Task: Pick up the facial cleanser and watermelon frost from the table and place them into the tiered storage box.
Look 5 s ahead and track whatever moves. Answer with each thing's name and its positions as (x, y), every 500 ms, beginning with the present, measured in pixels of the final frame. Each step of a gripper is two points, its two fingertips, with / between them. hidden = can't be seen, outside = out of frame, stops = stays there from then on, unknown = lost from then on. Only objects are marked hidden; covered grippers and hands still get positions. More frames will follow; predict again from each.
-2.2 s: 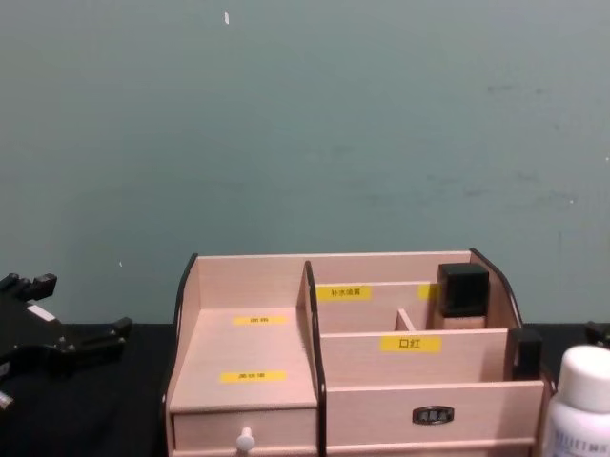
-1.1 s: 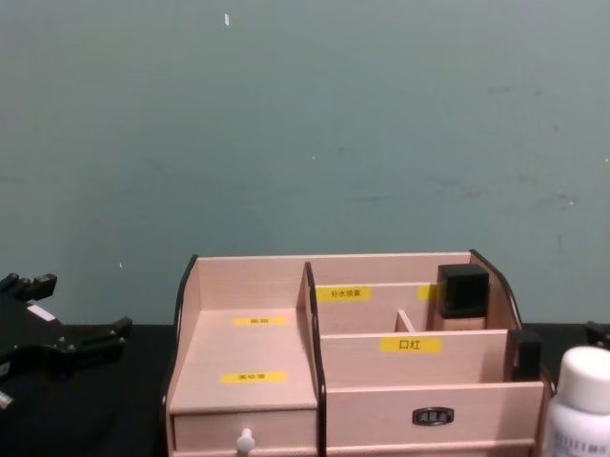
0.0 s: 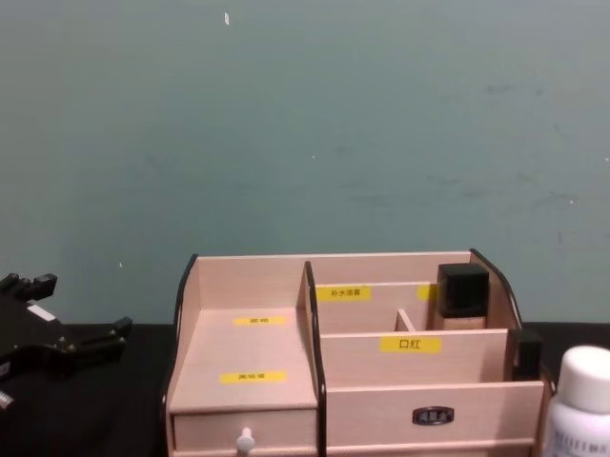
robot's right gripper: outside outside outside outside outside (567, 451)/outside (546, 453)/(607, 401) (534, 454)/(595, 401) (532, 450)/(592, 397) (536, 444)/(586, 400) (543, 437)/(579, 405)

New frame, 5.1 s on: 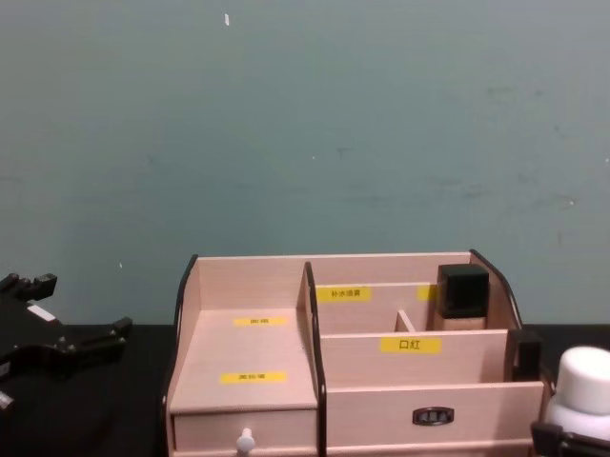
white spray bottle: (575, 451) (564, 379) (552, 306) (496, 255) (419, 226) (388, 228) (383, 231) (378, 241) (376, 271) (375, 286) (366, 296)
robot's right gripper: (543, 437)/(579, 405) (548, 415)/(584, 386) (540, 307)/(578, 280) (441, 198)/(481, 179) (385, 196)/(424, 180) (359, 201)/(398, 184) (355, 205)/(393, 189) (350, 217)/(387, 201) (347, 249)/(384, 232) (347, 266)/(383, 248) (342, 268)/(389, 245)

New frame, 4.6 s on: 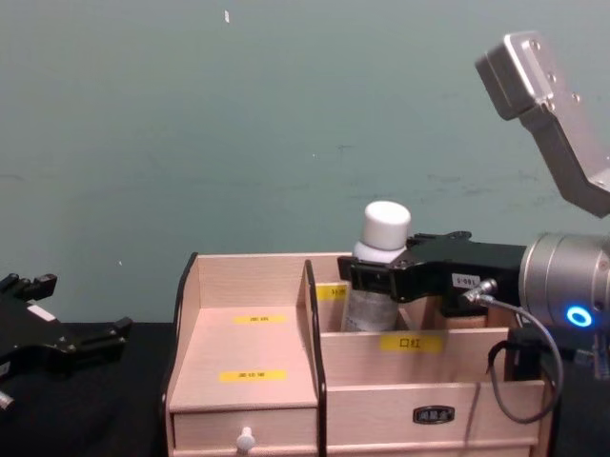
white spray bottle: (375, 289) (364, 297) stops
robot's right gripper: (347, 266)/(383, 248) (340, 269)/(391, 244) (346, 246)/(408, 216) (405, 225)/(473, 185) (490, 383)/(561, 320) outside/(571, 453) outside/(534, 450) outside outside outside outside

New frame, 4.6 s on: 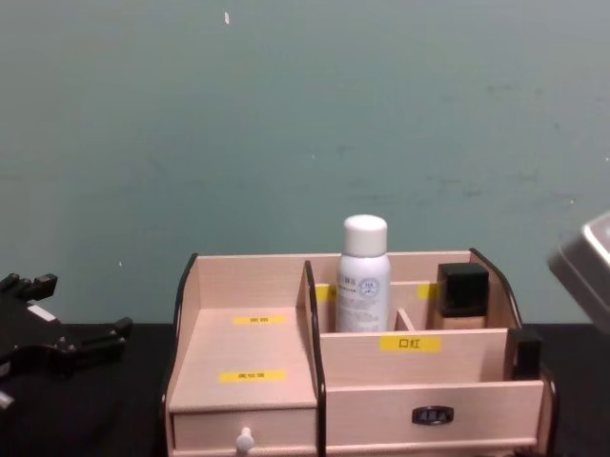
clear jar with blue lid: hidden hidden hidden hidden (429, 455) (396, 415) (324, 360) (275, 347) (261, 346) (262, 336) (259, 335)
robot's right gripper: outside outside outside outside outside (375, 423)/(428, 377) (288, 346)/(346, 309) (244, 335)/(302, 302) (228, 335)/(285, 303) (234, 321)/(290, 292) (232, 324)/(287, 295)

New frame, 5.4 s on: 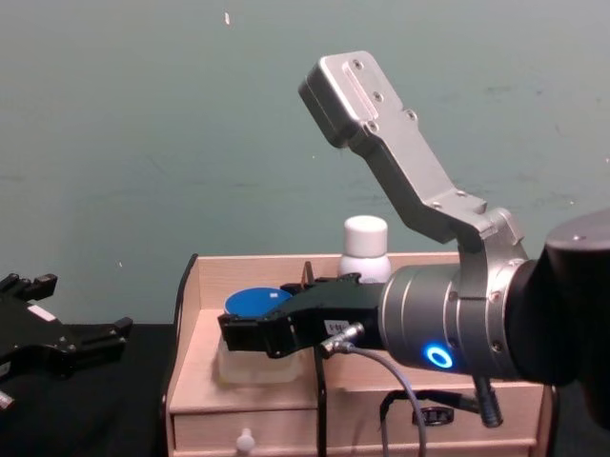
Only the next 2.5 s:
robot's right gripper: (231, 325)/(286, 296) (227, 314)/(303, 277) (259, 207)/(343, 169) (475, 131)/(572, 96) (575, 211)/outside (568, 261)/outside

